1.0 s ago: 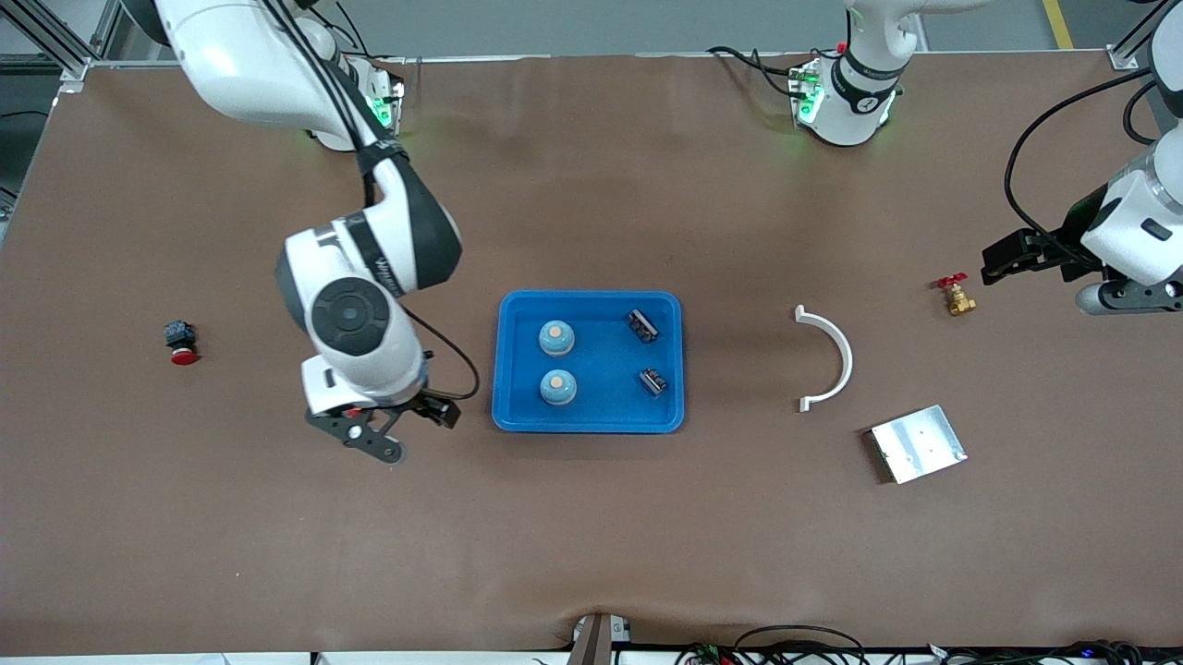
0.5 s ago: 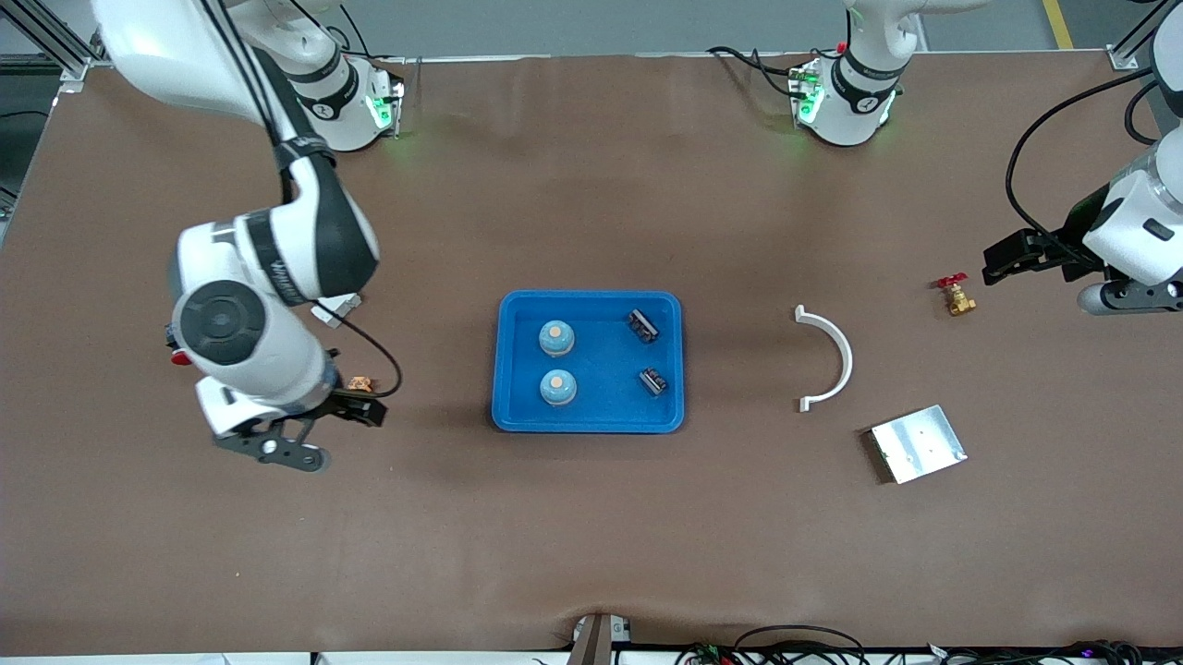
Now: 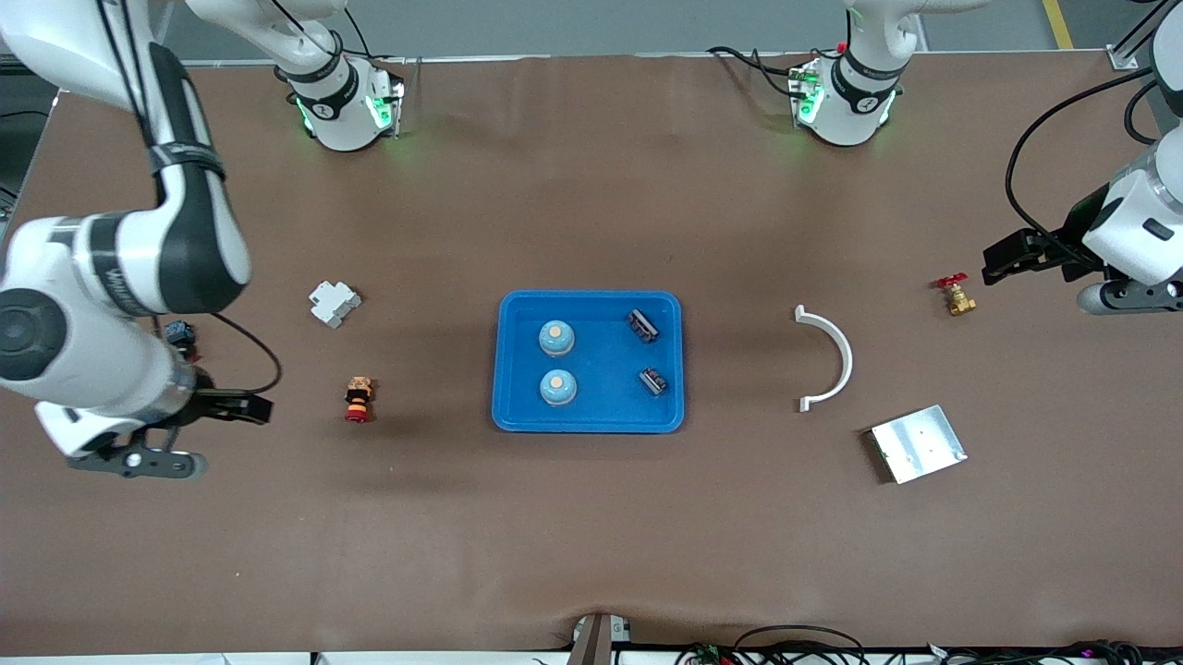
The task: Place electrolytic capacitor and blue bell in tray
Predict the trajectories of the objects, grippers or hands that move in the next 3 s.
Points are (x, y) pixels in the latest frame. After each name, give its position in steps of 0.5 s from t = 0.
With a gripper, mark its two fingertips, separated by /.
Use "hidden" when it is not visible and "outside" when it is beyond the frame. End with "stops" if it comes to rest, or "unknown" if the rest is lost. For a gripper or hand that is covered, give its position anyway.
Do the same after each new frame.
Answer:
robot's right gripper: (194, 410)/(261, 417) (106, 385)/(177, 389) (78, 337)/(150, 343) (41, 305)/(112, 312) (53, 285)/(124, 290) (70, 283)/(142, 285) (62, 276)/(134, 278)

